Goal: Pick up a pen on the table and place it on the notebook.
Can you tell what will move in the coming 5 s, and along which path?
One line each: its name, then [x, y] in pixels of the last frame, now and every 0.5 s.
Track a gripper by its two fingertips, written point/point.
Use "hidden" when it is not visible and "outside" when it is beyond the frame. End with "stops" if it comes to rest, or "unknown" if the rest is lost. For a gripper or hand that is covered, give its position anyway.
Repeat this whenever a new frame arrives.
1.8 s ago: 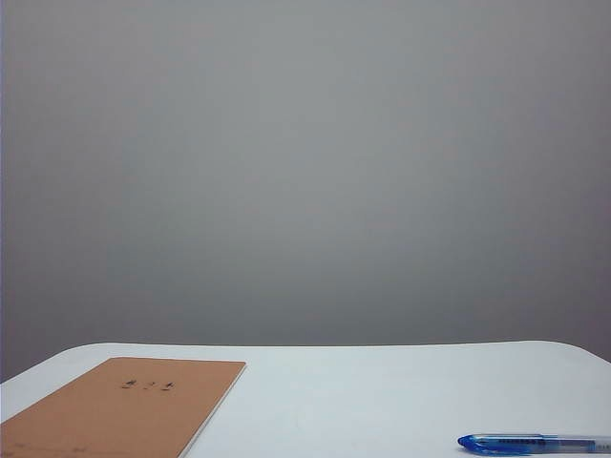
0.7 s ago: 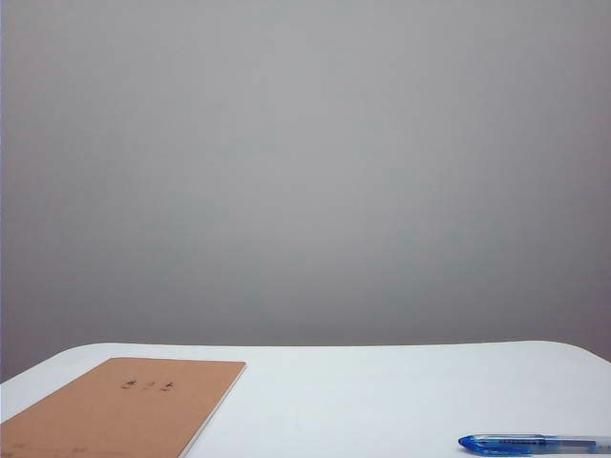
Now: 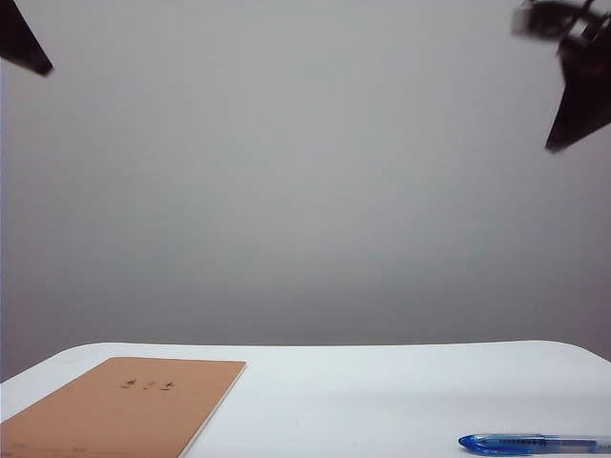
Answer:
blue pen: [561, 445] [561, 445] [561, 445] [561, 445] [561, 445] [561, 445] [552, 442] [527, 396] [389, 313] [230, 245] [140, 347]
robot's left gripper: [60, 76]/[60, 76] [153, 135]/[155, 134] [157, 132]/[158, 131] [157, 131]/[159, 130] [157, 131]/[158, 131] [159, 129]/[161, 128] [161, 127]/[162, 127] [158, 129]/[159, 129] [120, 138]/[122, 138] [12, 104]/[13, 104] outside
robot's right gripper: [555, 143]/[558, 143] [576, 322]/[578, 320] [576, 342]/[559, 329] [582, 397]/[557, 372] [594, 447]/[573, 420] [593, 454]/[577, 432] [582, 451]/[578, 444] [560, 416]/[559, 412] [386, 273]/[389, 272] [232, 255]/[239, 255] [148, 363]/[158, 361]

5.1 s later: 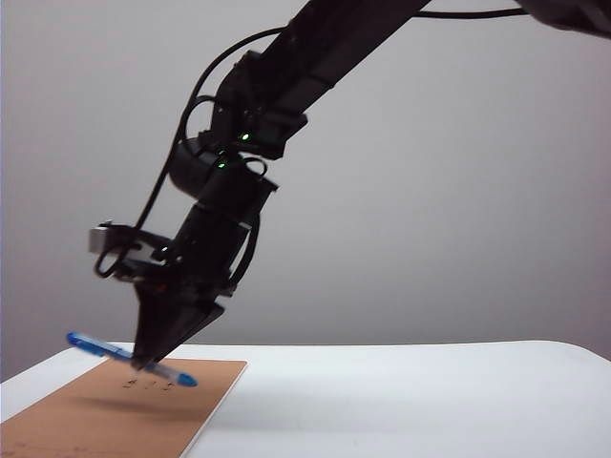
blue pen: [131, 359] [129, 390] [129, 402] stops
robot's right gripper: [135, 374]/[146, 372] [117, 395]/[137, 391] [128, 333]/[151, 329] [234, 102]/[237, 103] outside outside outside outside outside outside outside

